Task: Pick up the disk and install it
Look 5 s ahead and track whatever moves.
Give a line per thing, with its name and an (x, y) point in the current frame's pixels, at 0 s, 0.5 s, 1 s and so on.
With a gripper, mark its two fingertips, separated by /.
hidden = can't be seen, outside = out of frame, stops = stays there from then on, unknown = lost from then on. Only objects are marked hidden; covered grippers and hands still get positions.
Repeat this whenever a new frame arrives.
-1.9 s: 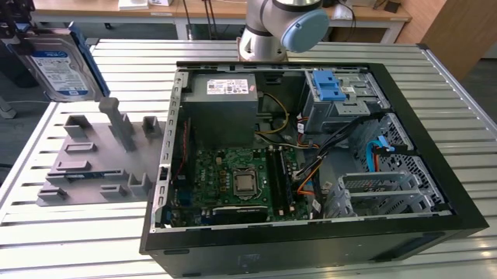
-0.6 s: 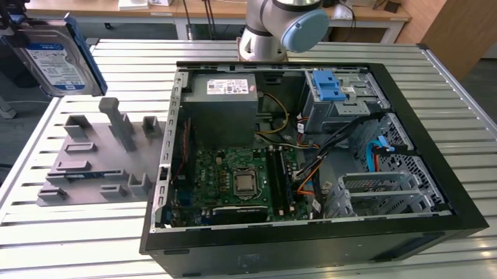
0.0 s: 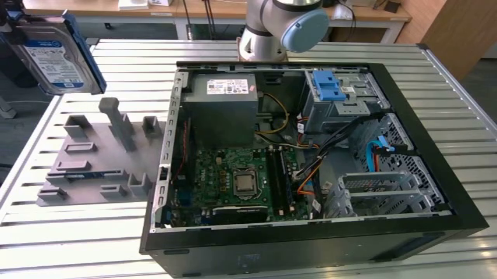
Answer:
hard disk in blue caddy: (55, 56) (53, 54) (52, 51) (50, 49) (49, 46) (48, 44) (46, 41) (45, 39) (43, 35) (40, 30) (37, 26)
gripper: (29, 37)/(21, 46) (27, 34)/(19, 43) (26, 32)/(18, 41) (24, 30)/(16, 39) (22, 27)/(14, 36) (21, 24)/(12, 33) (19, 22)/(10, 31) (17, 18)/(8, 28) (15, 14)/(5, 24) (11, 9)/(2, 18) (7, 4)/outside

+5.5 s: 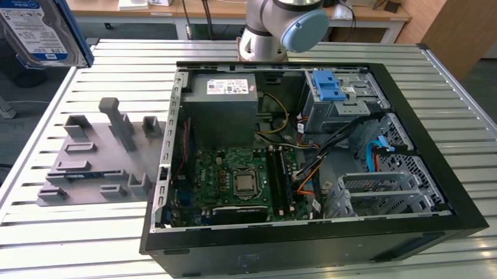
hard disk in blue caddy: (34, 21) (31, 17) (29, 12) (27, 8) (25, 6) (24, 7) (23, 9) (22, 10) (24, 10) (26, 10) (28, 11)

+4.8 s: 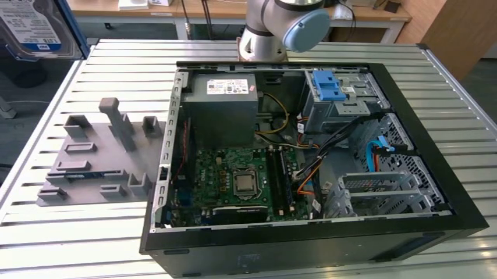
hard disk in blue caddy: (27, 10) (29, 12) (31, 13) (33, 15) (35, 16) (38, 17) (42, 18) (48, 18) (54, 19) (60, 20) (61, 21)
gripper: outside outside outside outside outside outside outside outside outside outside/(18, 0) outside/(24, 1)

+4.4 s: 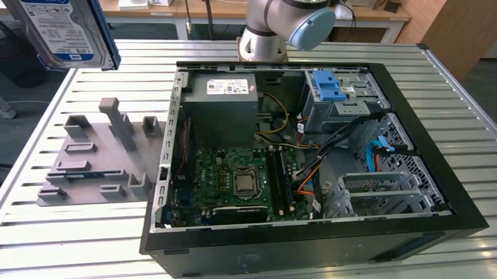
hard disk in blue caddy: (60, 19) (61, 21) (63, 22) (64, 24) (64, 26) (64, 29) (63, 28) (63, 28) (63, 29) (69, 30) (75, 31)
gripper: outside/(17, 0) outside/(24, 1) outside/(23, 1) outside/(20, 5) outside/(18, 9) outside/(19, 9) outside/(18, 9) outside/(18, 9) outside/(18, 10) (32, 1)/(22, 12) (41, 2)/(32, 13)

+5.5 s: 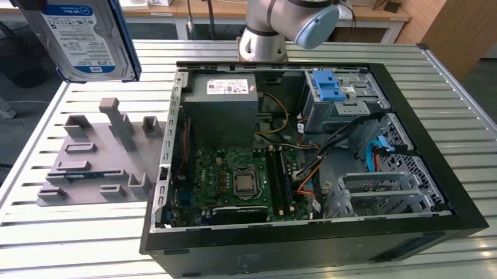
hard disk in blue caddy: (82, 32) (87, 32) (93, 32) (99, 32) (104, 32) (110, 32) (116, 32) (121, 32) (127, 32) (132, 32) (139, 32)
gripper: (49, 2)/(40, 13) (55, 2)/(46, 13) (61, 2)/(53, 13) (66, 2)/(58, 13) (72, 2)/(65, 13) (79, 2)/(71, 13) (84, 2)/(78, 13) (91, 2)/(84, 13) (97, 2)/(90, 13) (104, 3)/(98, 13) (111, 3)/(105, 13)

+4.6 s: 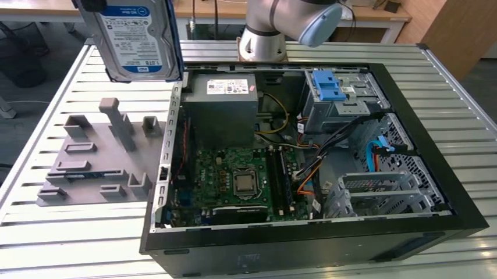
hard disk in blue caddy: (134, 32) (141, 32) (148, 32) (156, 32) (165, 32) (173, 32) (181, 32) (190, 32) (199, 32) (208, 32) (216, 33)
gripper: (105, 3)/(99, 13) (112, 3)/(107, 13) (121, 3)/(116, 13) (129, 3)/(125, 13) (138, 3)/(134, 13) (147, 3)/(143, 14) (156, 3)/(153, 14) (166, 3)/(163, 14) (175, 3)/(173, 14) (184, 4)/(183, 14) (193, 4)/(192, 14)

